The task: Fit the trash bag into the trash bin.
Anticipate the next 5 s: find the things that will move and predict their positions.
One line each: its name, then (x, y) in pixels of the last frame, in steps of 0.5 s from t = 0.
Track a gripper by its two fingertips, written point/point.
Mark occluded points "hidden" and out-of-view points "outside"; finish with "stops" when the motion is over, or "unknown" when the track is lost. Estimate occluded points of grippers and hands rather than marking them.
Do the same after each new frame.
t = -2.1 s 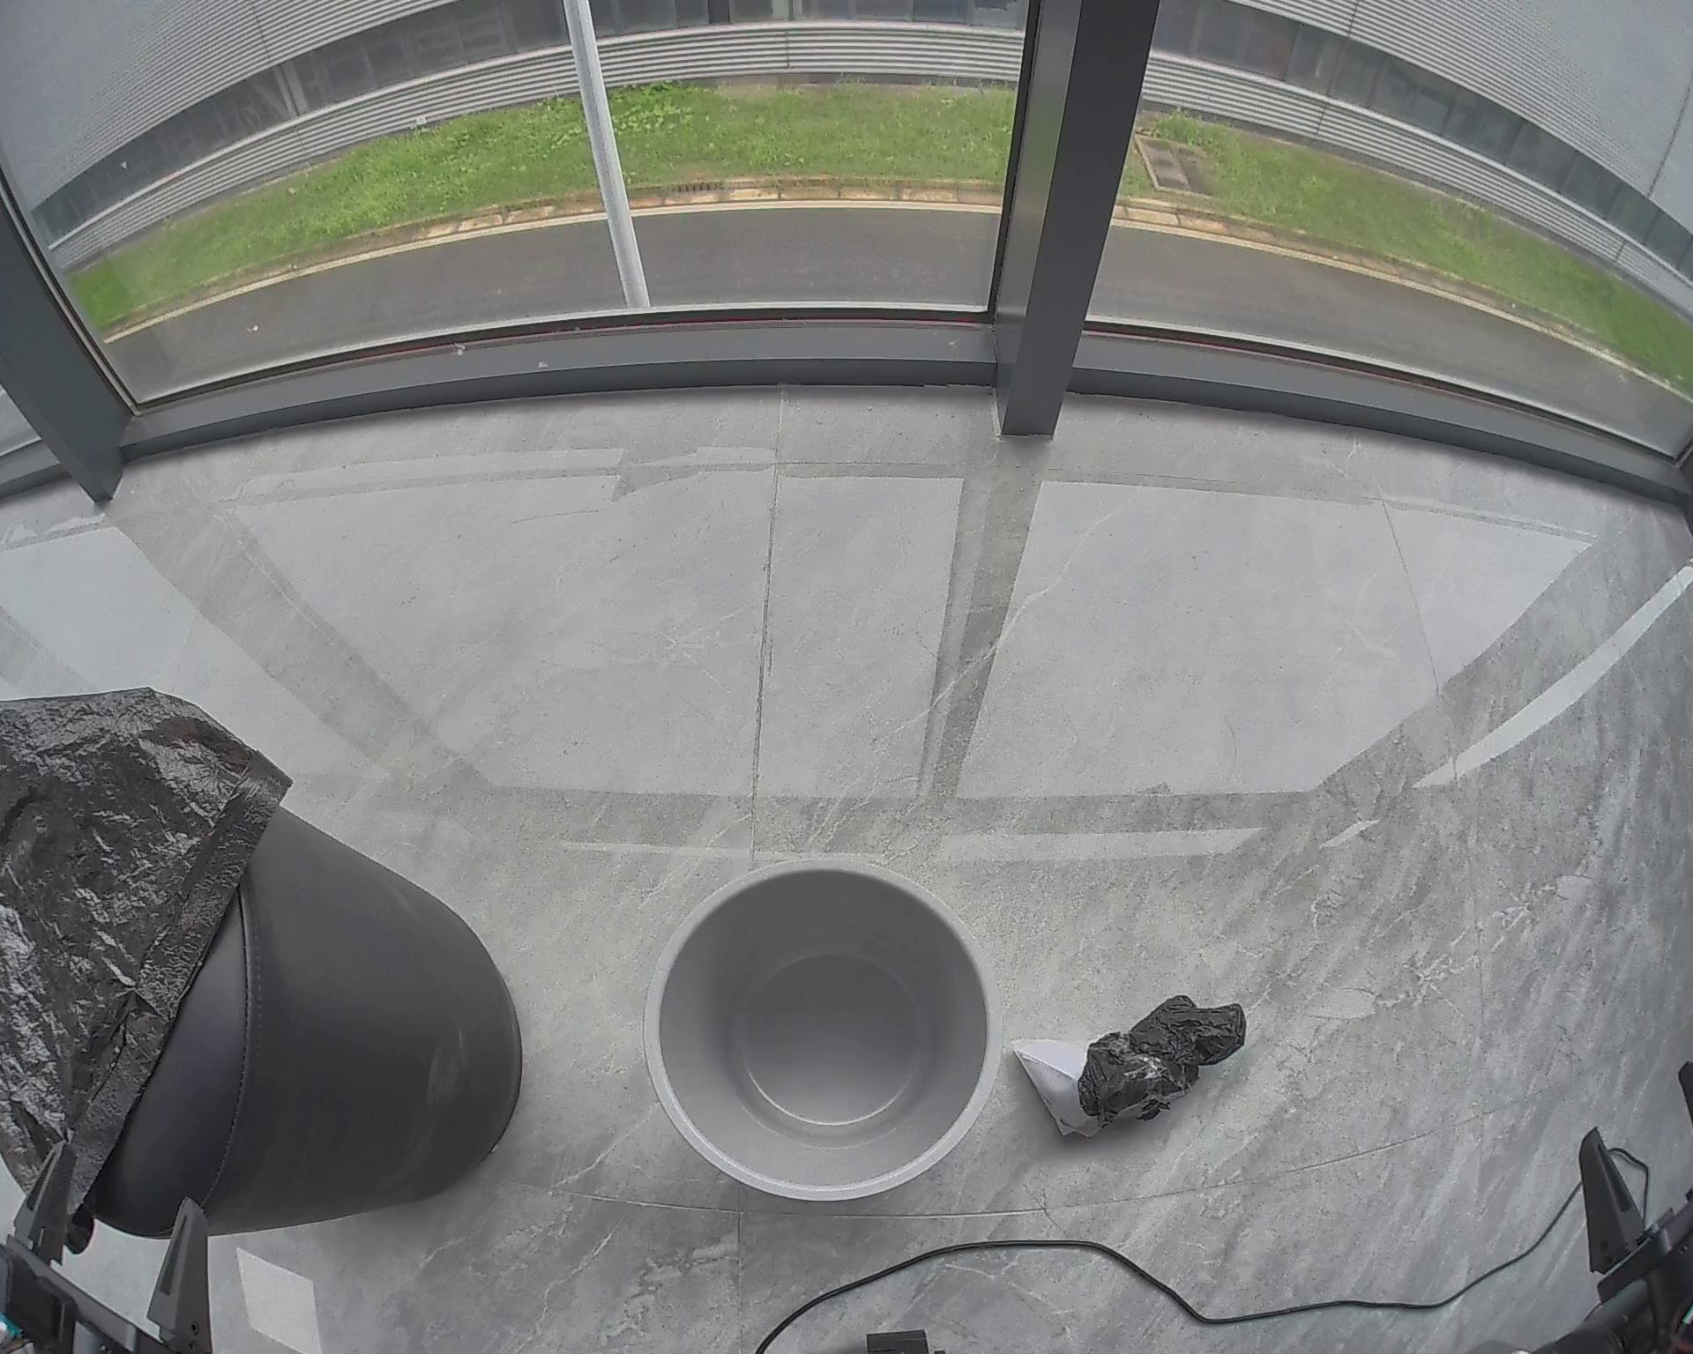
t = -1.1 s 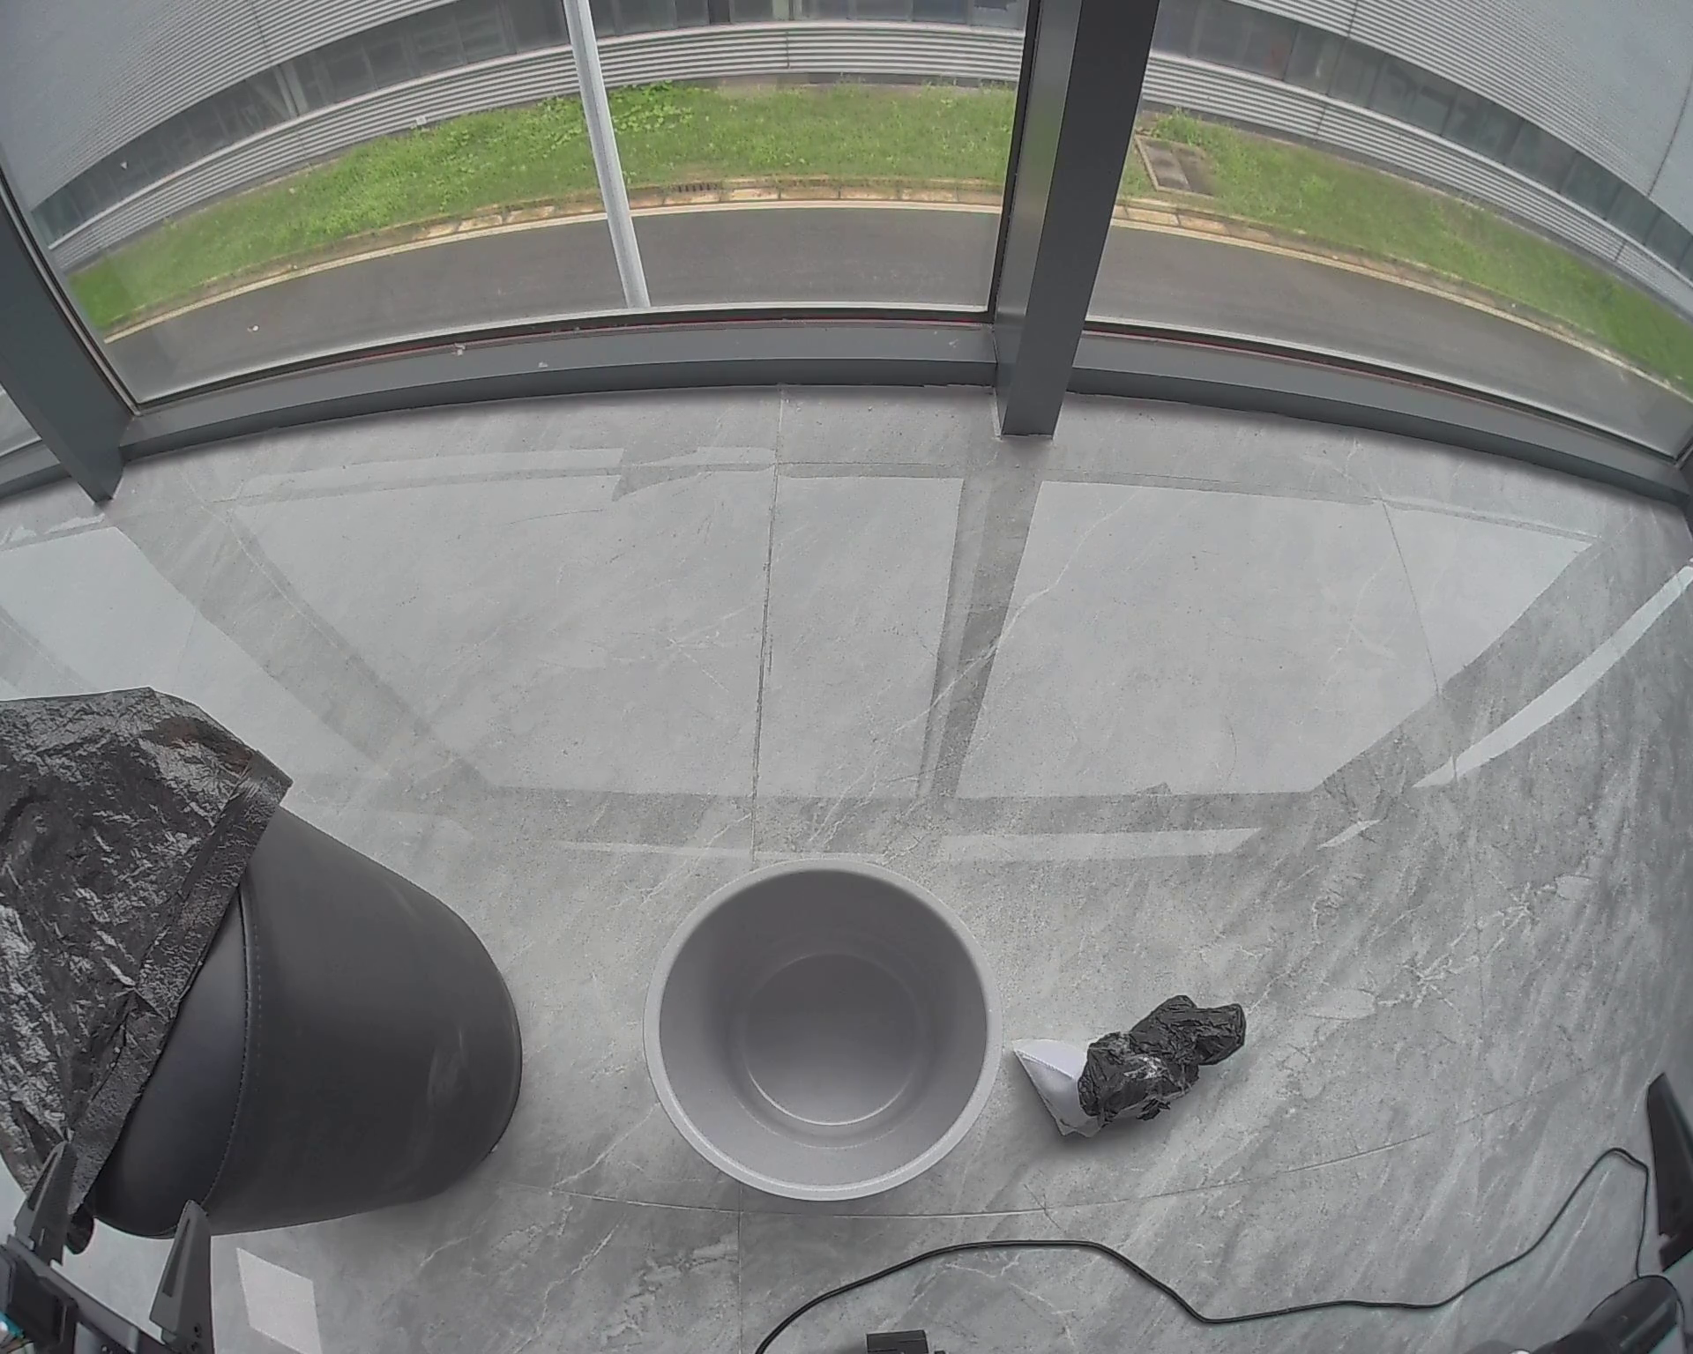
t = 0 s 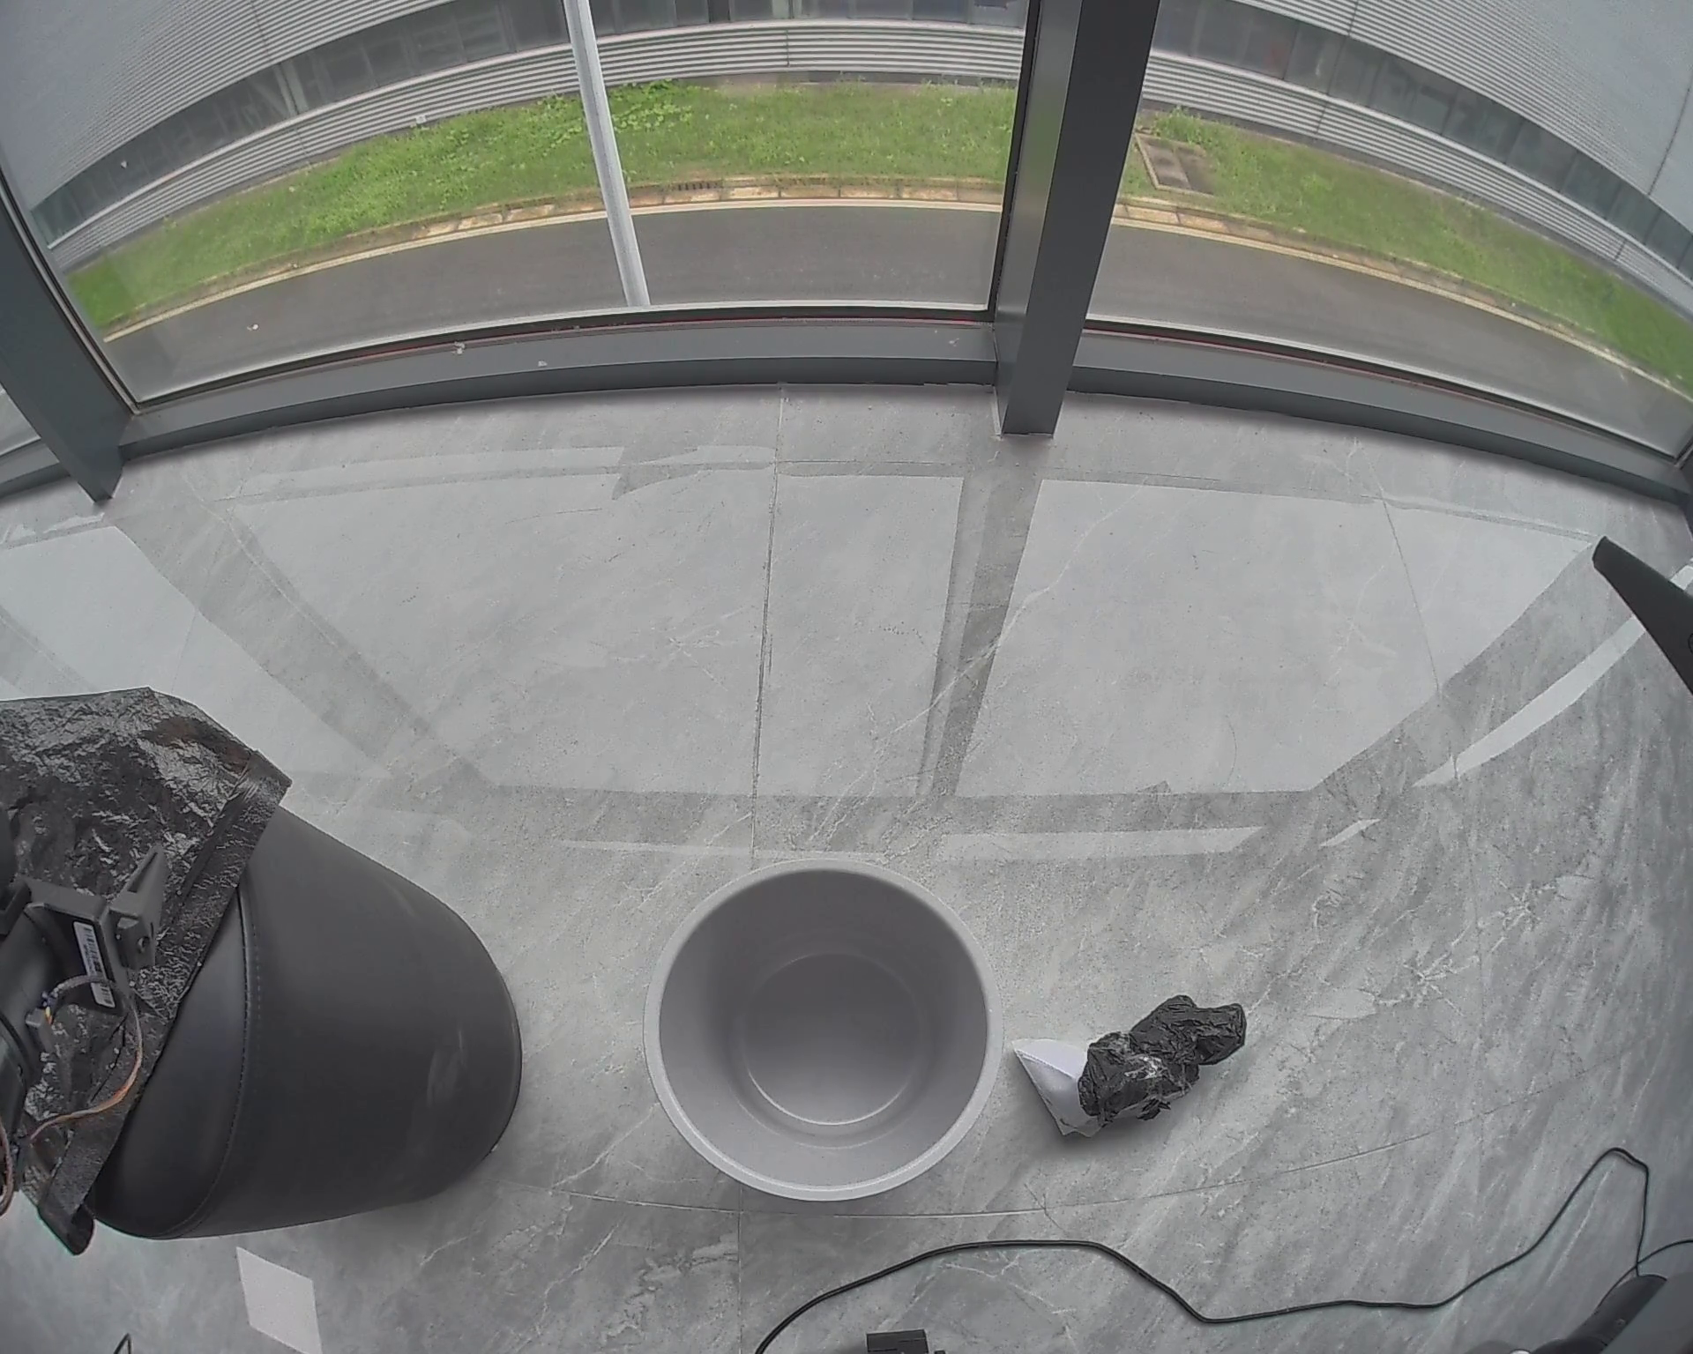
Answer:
black trash bag: (111, 912) (111, 912) (111, 912) (111, 912) (111, 912) (111, 912) (112, 909) (112, 906) (102, 898) (141, 812) (212, 674)
robot's left gripper: (24, 817)/(160, 851) (119, 846)/(274, 939) (147, 813)/(305, 885) (169, 796)/(325, 863) (158, 787)/(310, 840) (139, 772)/(289, 815) (123, 738)/(271, 763) (141, 751)/(278, 774) (194, 762)/(200, 763) (147, 583)/(153, 582) (175, 283)/(182, 277)
robot's right gripper: (1609, 551)/(1658, 600) (1568, 614)/(1624, 654) (1558, 636)/(1616, 673) (1551, 649)/(1611, 684) (1549, 653)/(1609, 688) (1546, 664)/(1607, 697) (1546, 666)/(1606, 698) (1542, 669)/(1604, 702) (1539, 680)/(1601, 711) (1538, 622)/(1579, 667) (1352, 688)/(1397, 695)

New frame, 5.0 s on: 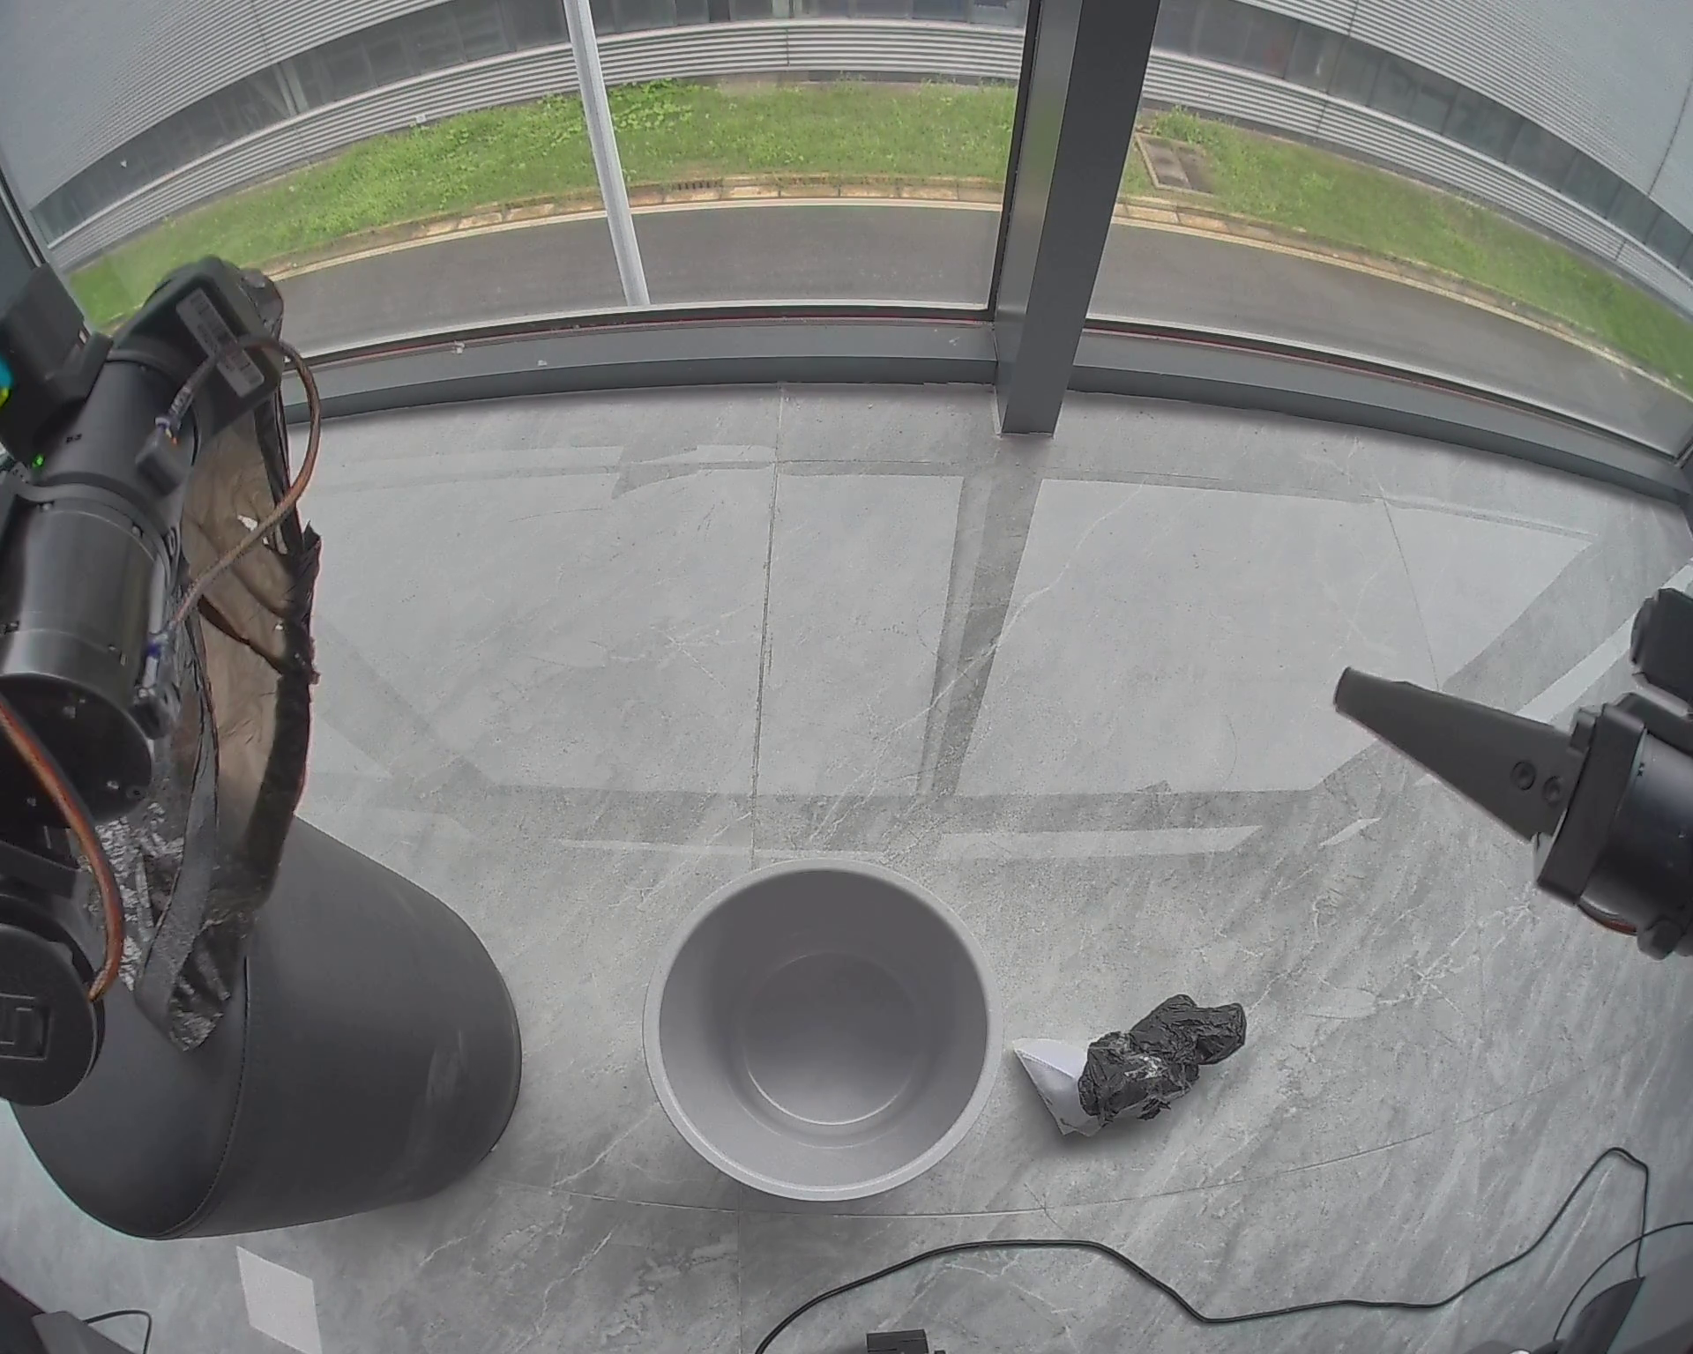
black trash bag: (212, 674) (481, 561) (667, 709) (757, 746) (746, 542) (703, 552) (661, 562) (633, 569) (640, 569) (652, 561) (651, 547)
robot's left gripper: (175, 283)/(182, 277) (309, 236)/(317, 228) (612, 448)/(623, 445) (759, 708)/(770, 712) (661, 270)/(670, 262) (628, 272)/(636, 264) (571, 272)/(579, 262) (560, 291)/(566, 280) stops
robot's right gripper: (1352, 688)/(1397, 695) (1036, 860)/(1162, 801) (798, 944)/(966, 867) (751, 1004)/(919, 917) (711, 1123)/(877, 1024) (722, 1068)/(892, 985) (706, 1066)/(874, 990) (725, 937)/(906, 894) (677, 930)/(856, 885) (678, 852)/(850, 806) (734, 820)/(791, 805)

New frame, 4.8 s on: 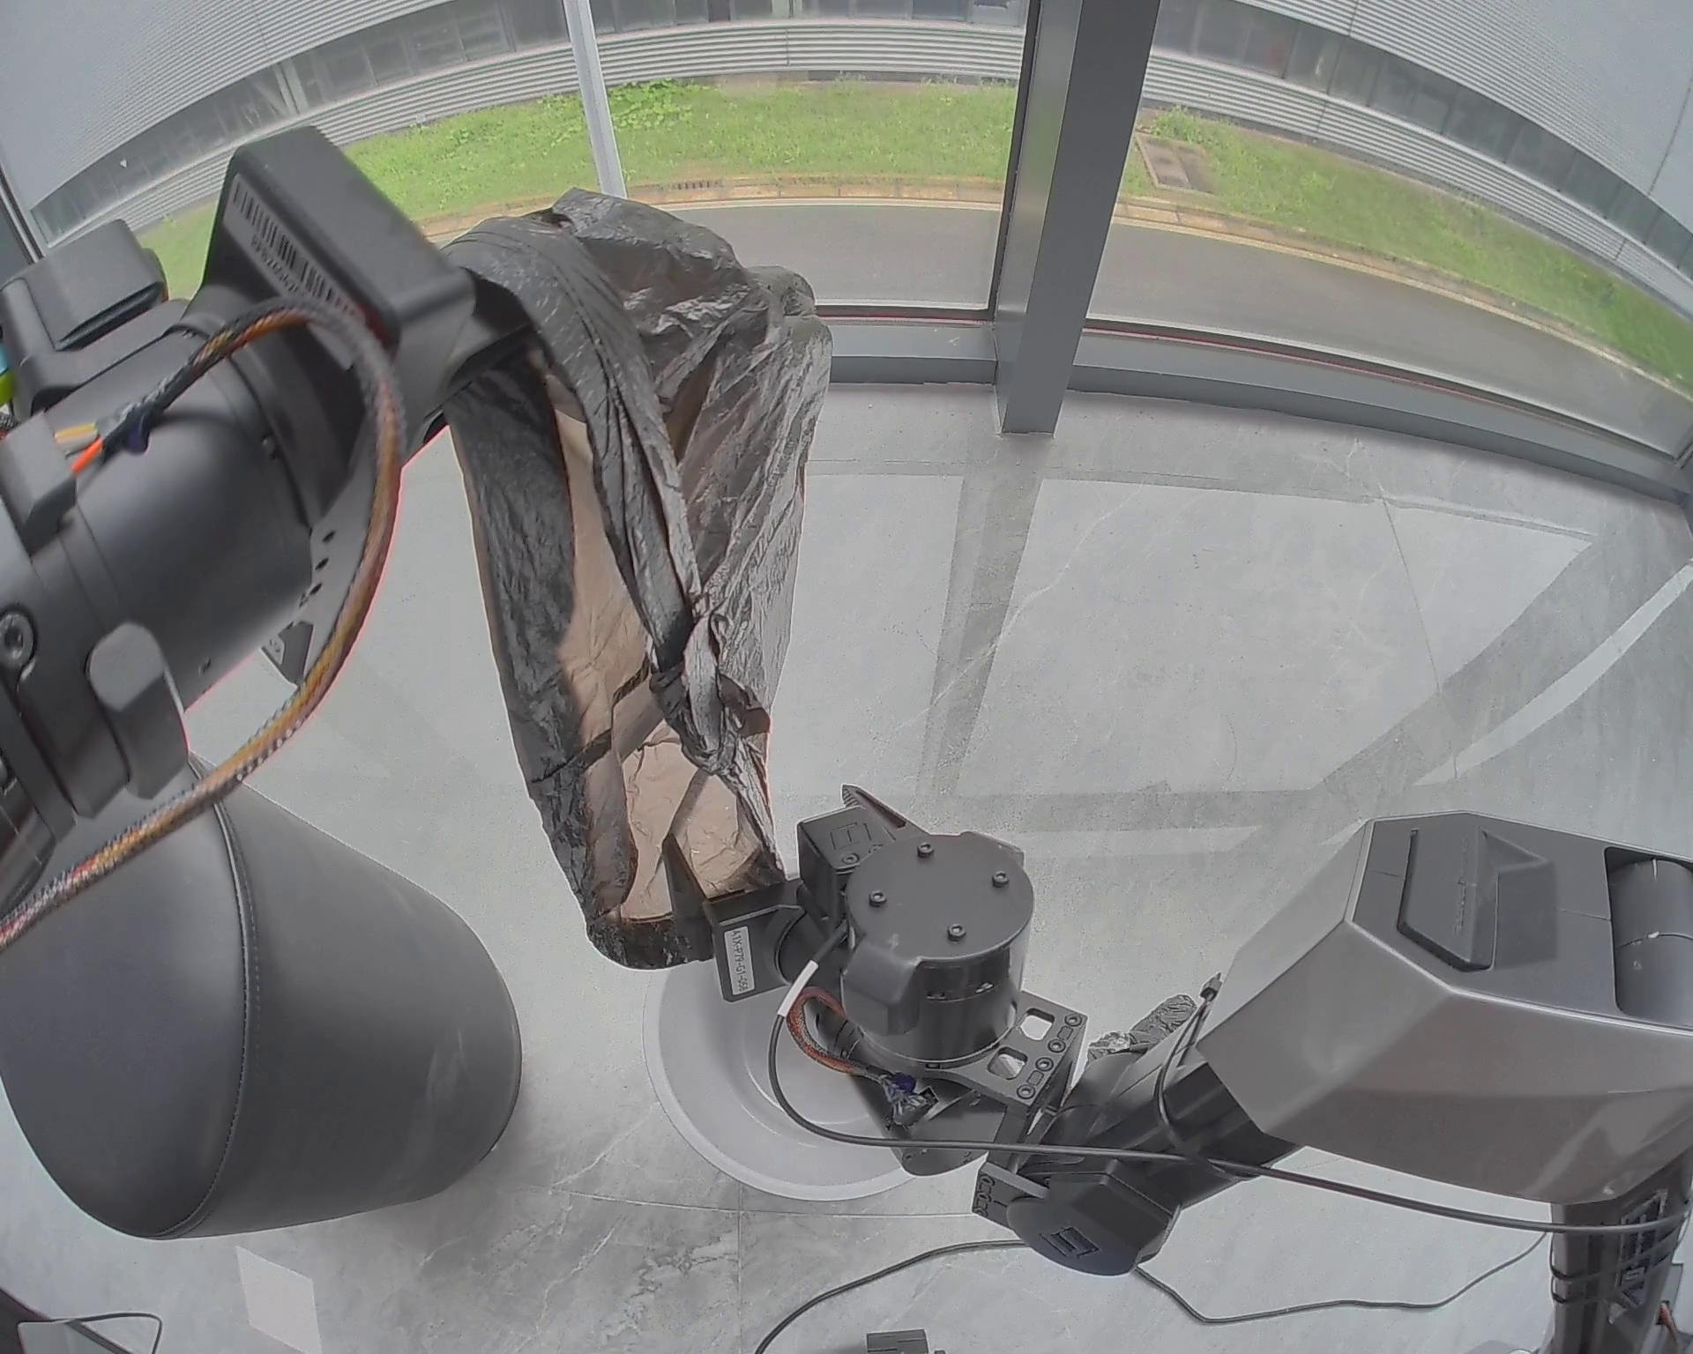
black trash bag: (645, 550) (669, 572) (726, 708) (760, 834) (788, 920) (794, 995) (788, 1031) (791, 973) (825, 1018) (820, 1045) (820, 1066)
robot's left gripper: (567, 288)/(573, 276) (574, 339)/(580, 328) (553, 539)/(560, 532) (563, 654)/(570, 649) (620, 861)/(628, 858) (654, 995)/(661, 993) (654, 1015)/(659, 1013) (674, 996)/(679, 994) (694, 1018)/(699, 1016) (668, 1072)/(673, 1071) (656, 1099)/(662, 1098)
robot's right gripper: (677, 840)/(842, 796) (769, 819)/(776, 816) (791, 937)/(798, 935) (874, 1042)/(880, 1040) (933, 1063)/(939, 1062) (895, 1164)/(901, 1163) (882, 1139)/(887, 1138) (870, 1026)/(875, 1025) (916, 1070)/(920, 1070) (924, 1097)/(928, 1096) (944, 1092)/(948, 1091)

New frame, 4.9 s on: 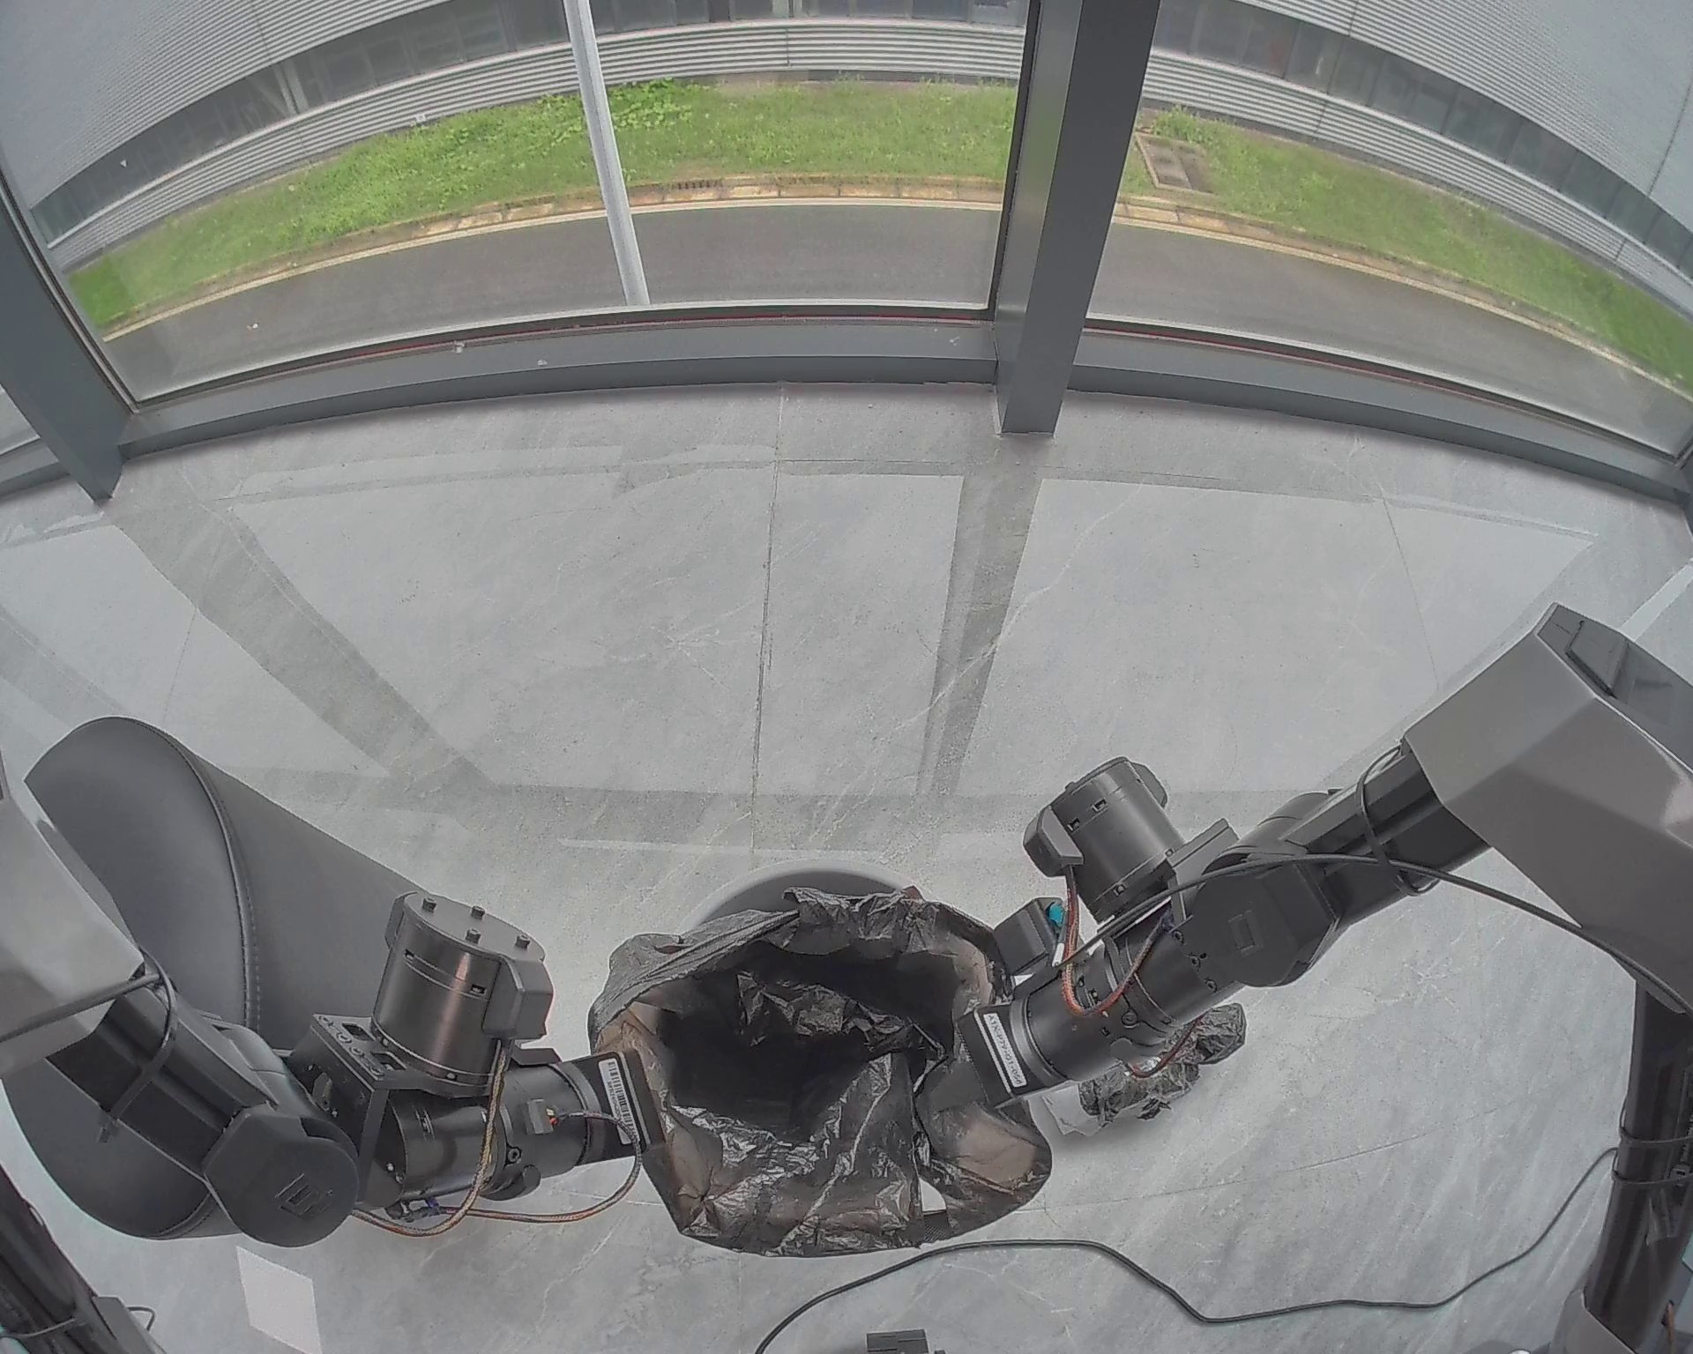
round gray trash bin: (823, 1029) (828, 1029) (870, 1023) (880, 1021) (849, 1036) stops
robot's left gripper: (655, 1101)/(661, 1100) (615, 1079)/(620, 1077) (591, 1065)/(596, 1064) (589, 1058)/(593, 1057) (591, 1063)/(596, 1061) (596, 1060)/(601, 1059) (595, 1062)/(600, 1061) (605, 1031)/(609, 1030) (625, 1003)/(630, 1002) stops
robot's right gripper: (939, 1101)/(943, 1100) (954, 1046)/(958, 1046) (981, 1022)/(985, 1021) (1013, 994)/(1017, 993) (979, 994)/(984, 993) (989, 996)/(1018, 989) (946, 986)/(1065, 957) (820, 859)/(948, 828) (706, 919)/(827, 867) (733, 985)/(848, 930) (752, 1014)/(864, 954)

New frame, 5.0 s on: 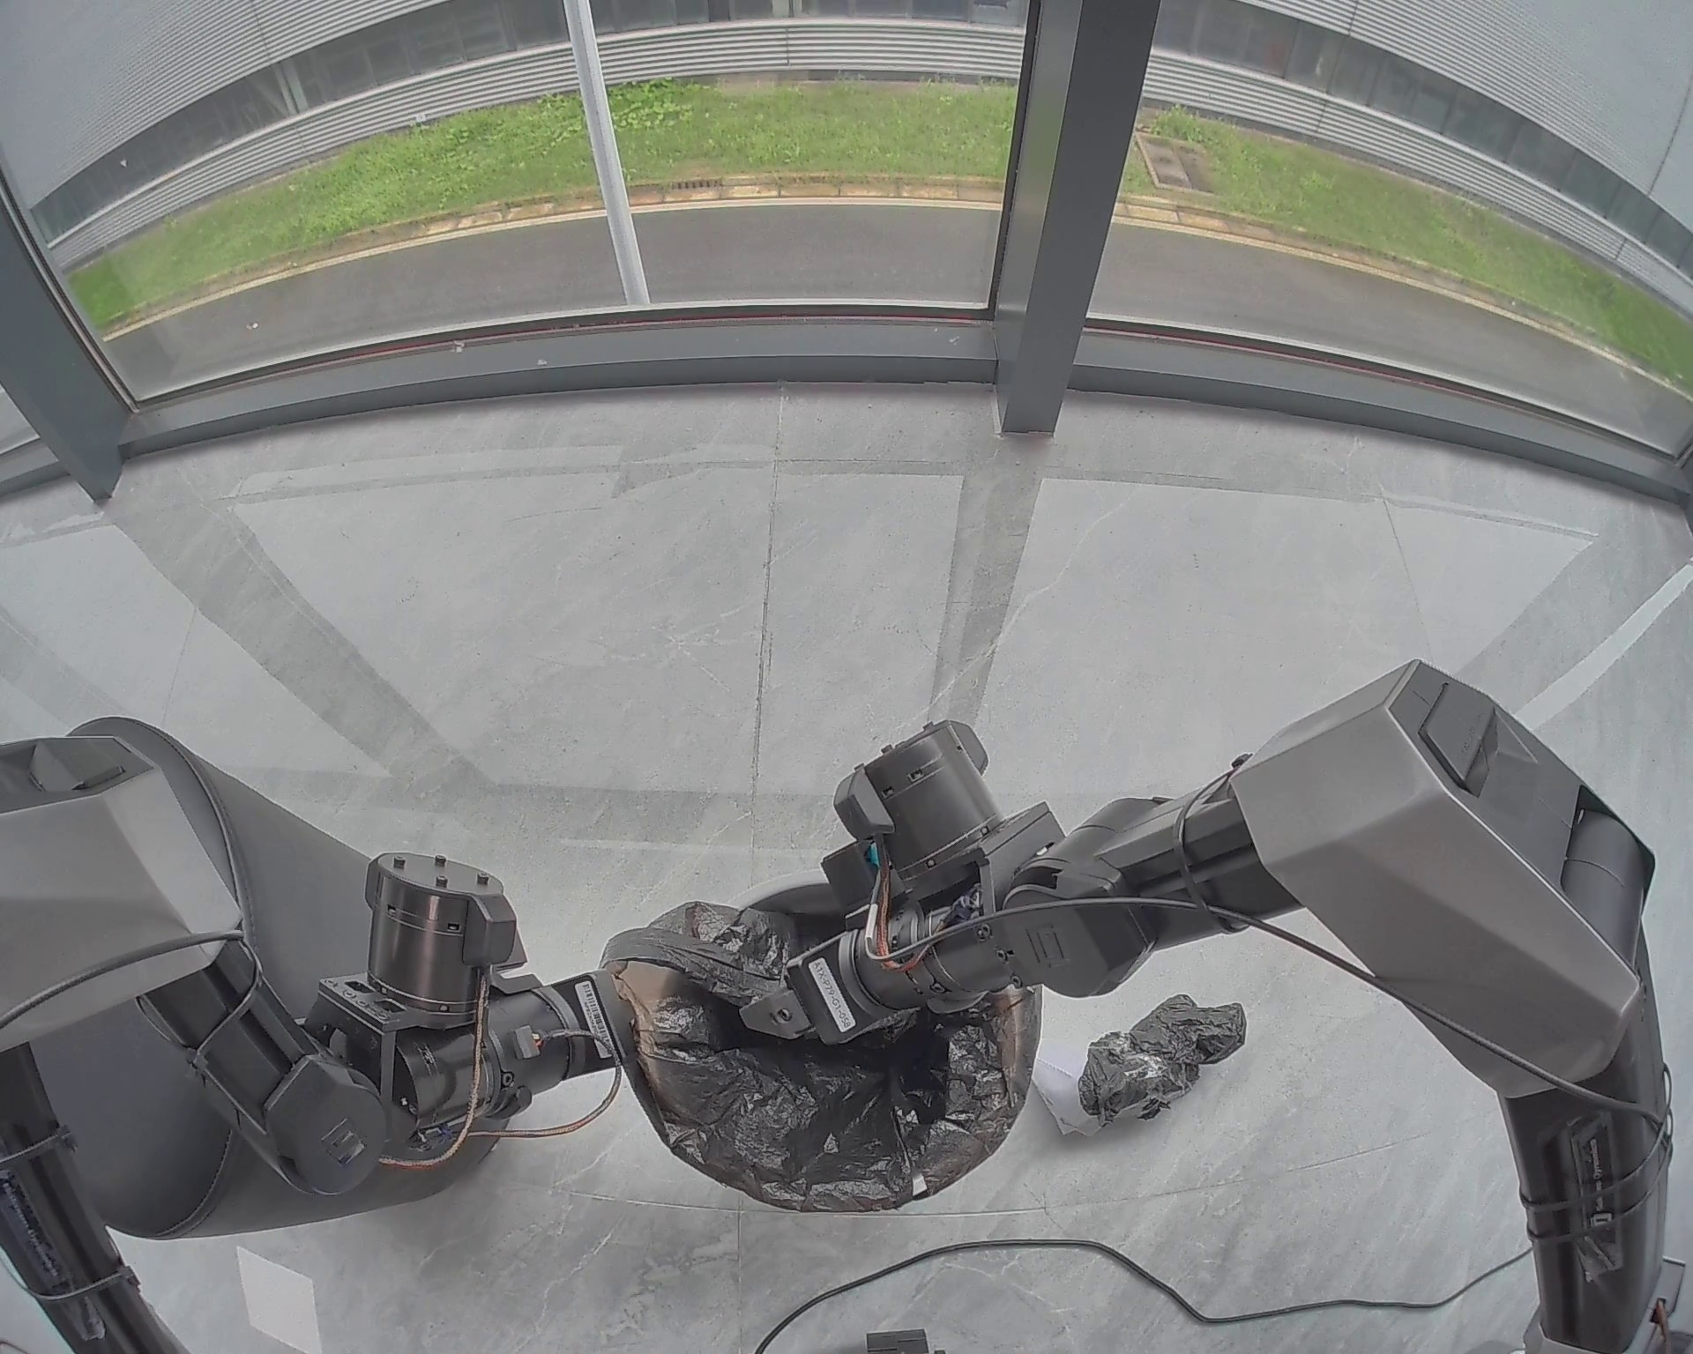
robot's left gripper: (629, 1010)/(634, 1008) (629, 1010)/(634, 1009) (630, 1010)/(634, 1008) (630, 1010)/(635, 1009) (630, 1010)/(635, 1009) (630, 1010)/(635, 1009) (647, 970)/(652, 968) (636, 972)/(640, 971) (659, 994)/(663, 992) (678, 1047)/(681, 1046) (665, 1025)/(701, 1015)
robot's right gripper: (752, 1014)/(864, 954) (772, 996)/(873, 915) (765, 986)/(864, 902) (808, 963)/(812, 960) (811, 931)/(816, 927) (833, 834)/(837, 831) (837, 814)/(841, 811) (822, 813)/(832, 806) (770, 827)/(882, 759) (778, 766)/(899, 703) (810, 719)/(936, 661)

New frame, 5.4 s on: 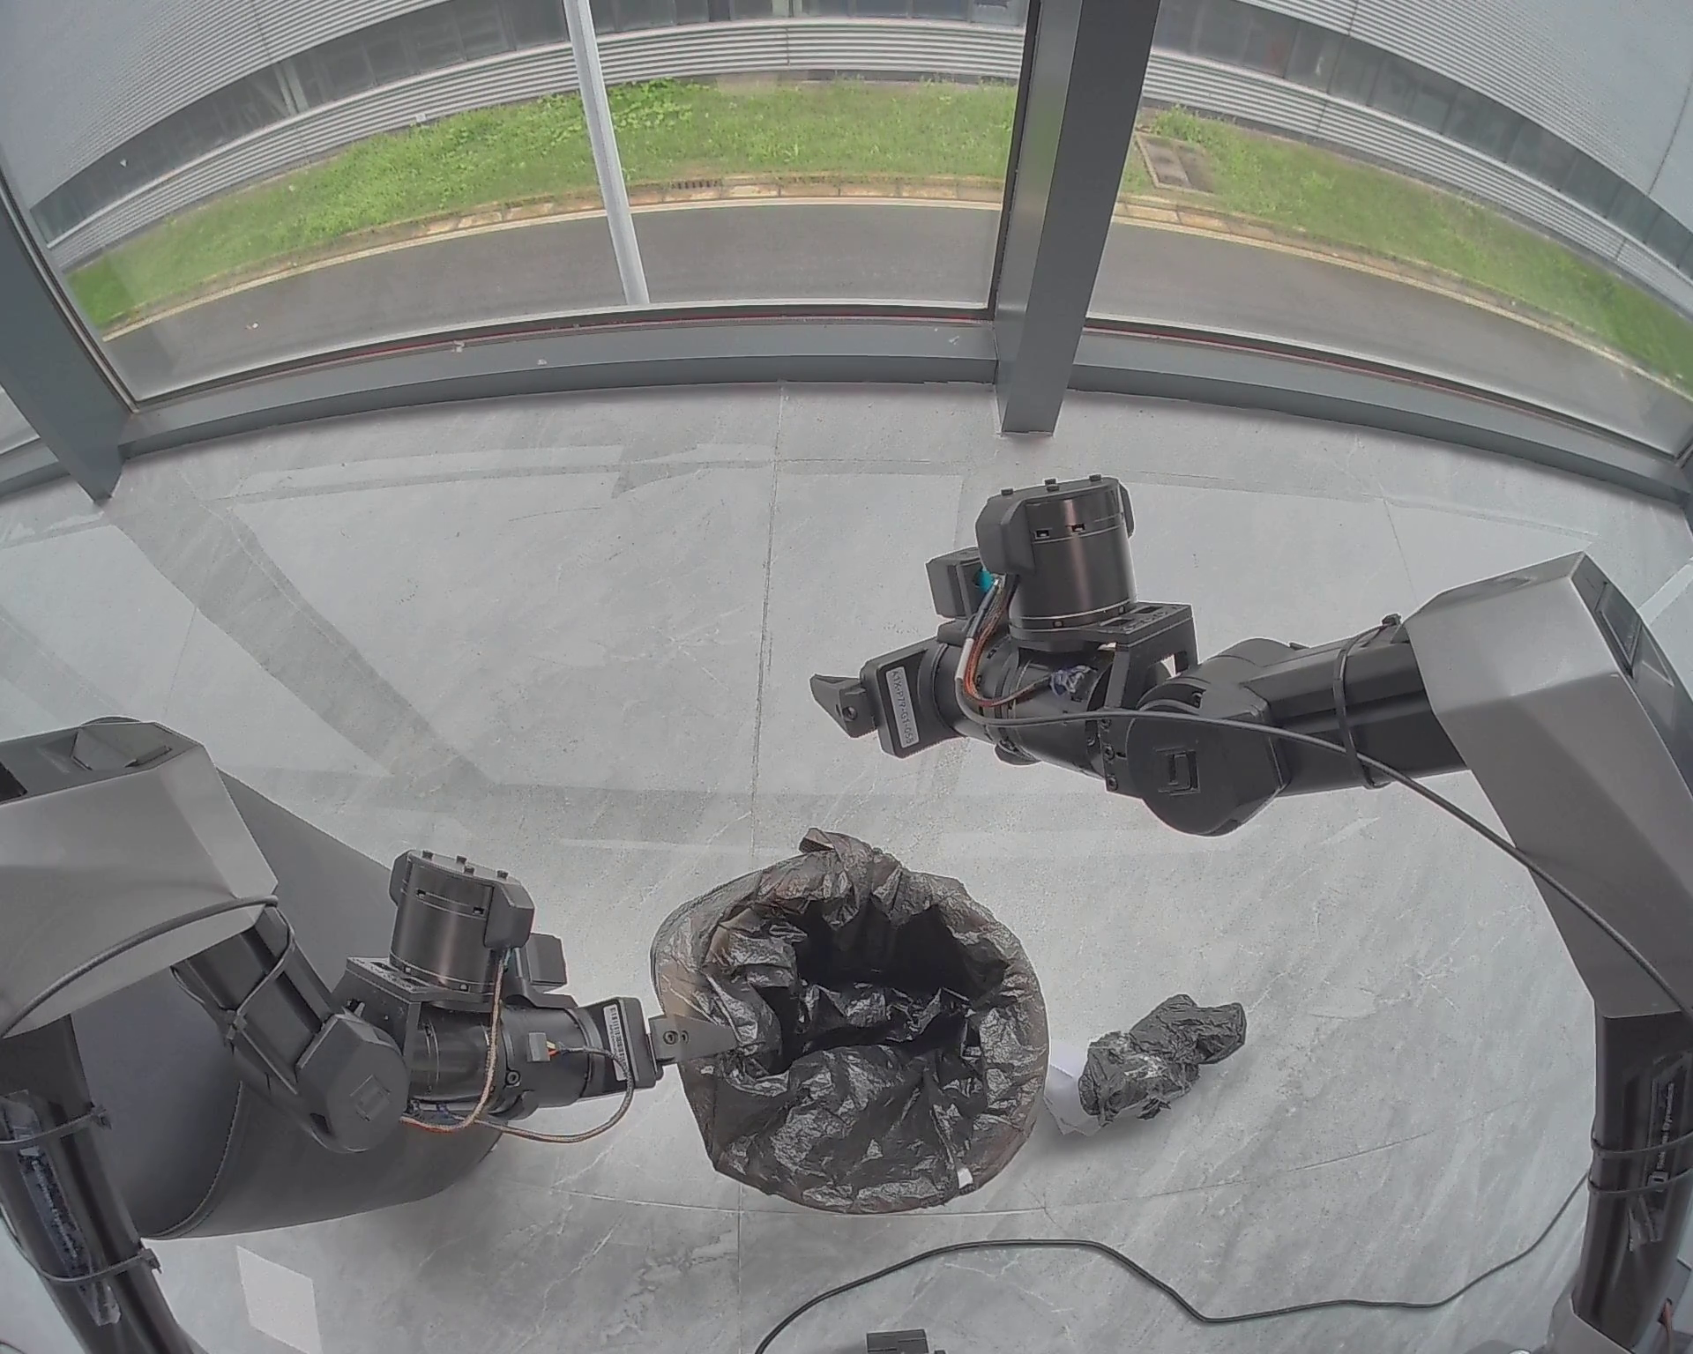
black trash bag: (852, 1023) (849, 1029) (849, 1029) (849, 1029) (873, 1046) (887, 1054) stops
round gray trash bin: (857, 1031) (857, 1034) (857, 1034) (857, 1034) (876, 1049) (889, 1057) stops
robot's left gripper: (630, 1063)/(734, 1038) (577, 1045)/(677, 1013) (537, 900)/(624, 839) (603, 969)/(695, 915) (635, 1016)/(734, 977) (645, 1027)/(746, 991) (593, 1038)/(700, 999) (630, 1061)/(747, 1033) (599, 1034)/(715, 999) stops
robot's right gripper: (822, 685)/(951, 639) (827, 652)/(958, 611) (834, 661)/(965, 621) (839, 668)/(969, 627) (846, 668)/(975, 629) (845, 677)/(973, 637) (845, 656)/(976, 623) (752, 829)/(882, 801) (740, 1020)/(873, 979) (774, 1066)/(899, 1013) (790, 1049)/(905, 996)

